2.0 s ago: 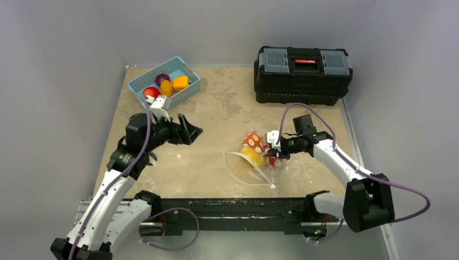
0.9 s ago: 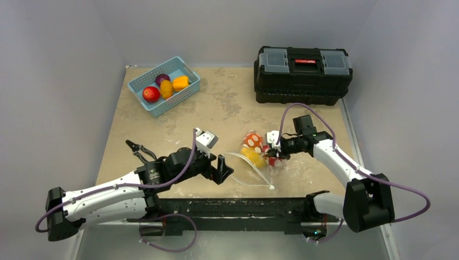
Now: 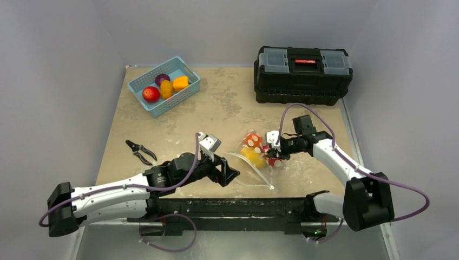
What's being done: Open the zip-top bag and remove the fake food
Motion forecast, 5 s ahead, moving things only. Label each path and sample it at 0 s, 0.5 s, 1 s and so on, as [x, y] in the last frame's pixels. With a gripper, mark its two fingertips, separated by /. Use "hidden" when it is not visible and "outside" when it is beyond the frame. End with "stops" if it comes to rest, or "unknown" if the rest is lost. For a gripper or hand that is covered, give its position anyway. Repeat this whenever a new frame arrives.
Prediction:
clear polka-dot zip-top bag: [255, 160] [255, 160] [258, 158] [261, 156] [263, 154] stops
yellow fake mango: [252, 157] [252, 157] [254, 155] [255, 153] [256, 152] [258, 151] [259, 151] [259, 151] [257, 152] [255, 152] [247, 153]
orange fake pumpkin: [253, 141] [253, 141] [255, 140] [257, 139] [259, 139] [261, 138] [264, 138] [266, 137] stops
robot's left gripper: [227, 161]/[239, 172] [235, 167]/[241, 170] [242, 164]/[245, 164] [249, 161]/[255, 158] [245, 160]/[257, 155] [246, 155]/[259, 152] [247, 150]/[259, 147] [248, 148]/[261, 146] [251, 148]/[265, 145] [251, 147]/[261, 147] [245, 152]/[255, 154]

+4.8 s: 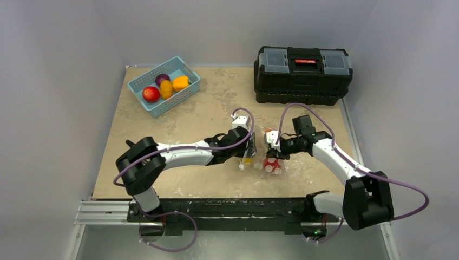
yellow fake mango: [249, 153] [244, 154] [239, 153] [235, 150] [225, 149] [208, 140] [188, 123] [175, 102] [167, 90] [161, 84] [156, 74]
robot's left gripper: [245, 149]/[255, 150] [242, 151]/[252, 152] [238, 152]/[246, 150] [233, 151]/[240, 146] [226, 149]/[232, 143] [206, 143]/[211, 135] [184, 123]/[189, 114] [171, 105]/[176, 95] [163, 92]/[169, 83] [155, 83]/[162, 75] [150, 68]/[160, 65]

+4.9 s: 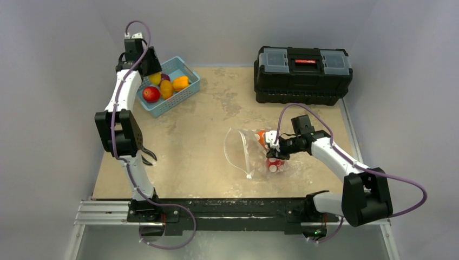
yellow fake mango: [154, 75] [162, 71] [172, 72] stops
orange fake pumpkin: [266, 139] [266, 140] [261, 145] [259, 147] [259, 148] [260, 148] [260, 148] [260, 148] [259, 147] [259, 146] [259, 143]
robot's left gripper: [150, 71]/[160, 68] [158, 59]/[168, 59] [161, 60]/[177, 61] [159, 60]/[178, 61] [172, 90]/[188, 86] [189, 138]/[203, 138] [206, 163]/[220, 167] [217, 155]/[231, 167] [228, 154]/[234, 167] [239, 151]/[244, 163] [243, 145]/[248, 158]
robot's right gripper: [266, 156]/[266, 155] [266, 157]/[266, 156] [266, 157]/[266, 156] [266, 157]/[266, 156] [268, 156]/[268, 152] [271, 157]/[272, 142] [272, 156]/[272, 141] [271, 158]/[272, 144] [271, 157]/[272, 143] [270, 149]/[271, 141] [270, 141]/[271, 138]

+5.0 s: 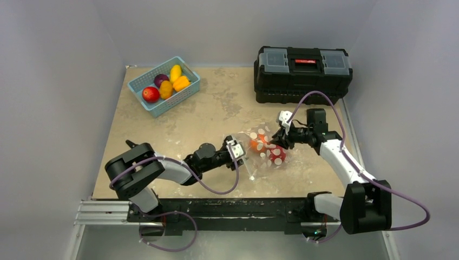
orange fake pumpkin: [259, 143] [260, 142] [260, 142] [255, 147] [251, 148] [247, 148] [244, 149] [236, 152] [228, 156] [213, 151] [193, 126]
robot's left gripper: [243, 145]/[249, 157] [244, 143]/[251, 157] [244, 141]/[253, 156] [245, 142]/[254, 157] [247, 141]/[257, 156] [247, 143]/[256, 157] [242, 142]/[252, 155] [235, 147]/[246, 157] [228, 152]/[239, 161] [211, 145]/[224, 151] [190, 122]/[207, 123]
robot's right gripper: [270, 141]/[271, 138] [270, 125]/[271, 124] [265, 130]/[266, 130] [263, 139]/[263, 139] [257, 148]/[257, 147] [257, 148]/[257, 148] [258, 146]/[258, 145] [259, 145]/[259, 143] stops

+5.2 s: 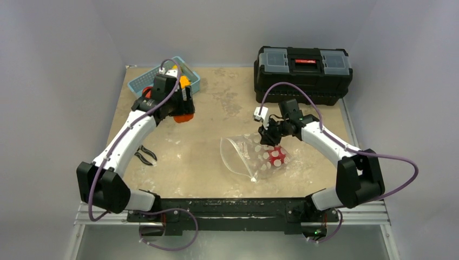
orange fake pumpkin: [183, 113] [167, 98] [161, 89] [161, 88] [162, 95] [158, 98] stops
robot's left gripper: [177, 111]/[194, 109] [155, 96]/[172, 92] [146, 86]/[163, 82] [146, 83]/[162, 80] [145, 84]/[164, 81] [150, 85]/[170, 81] [171, 98]/[189, 94] [190, 135]/[204, 136] [207, 155]/[218, 158] [224, 157]/[232, 161] [232, 162]/[241, 166]
robot's right gripper: [260, 143]/[261, 140] [261, 142]/[262, 139] [261, 142]/[262, 139] [261, 142]/[262, 139] [262, 141]/[262, 139] [262, 141]/[263, 139] [266, 139]/[267, 135] [272, 153]/[272, 141] [280, 162]/[278, 144] stops

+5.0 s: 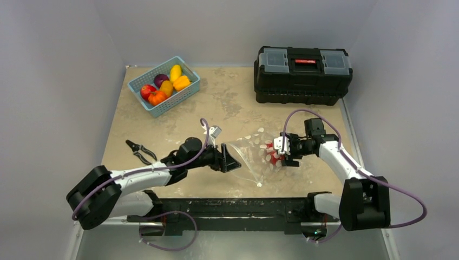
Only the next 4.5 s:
clear polka-dot zip-top bag: [257, 157] [260, 157] [262, 158] [263, 158] [262, 157] [260, 156] [255, 158] [256, 159] [252, 160] [247, 157]
dark red fake fruit: [274, 154] [272, 158] [270, 162] [268, 162] [265, 159] [264, 157] [259, 160] [259, 161] [256, 160] [255, 156]
robot's left gripper: [232, 162]/[241, 165] [241, 163]/[251, 165] [247, 164]/[259, 166] [252, 166]/[264, 164] [251, 165]/[264, 163] [252, 165]/[262, 163] [247, 168]/[257, 166] [248, 167]/[257, 165] [247, 167]/[253, 166] [243, 168]/[251, 166]
robot's right gripper: [281, 161]/[280, 145] [279, 166]/[277, 148] [277, 169]/[275, 155] [271, 167]/[269, 156] [267, 164]/[266, 151] [269, 155]/[270, 152] [266, 160]/[266, 159] [265, 163]/[265, 163] [266, 161]/[265, 159] [265, 149]/[265, 149]

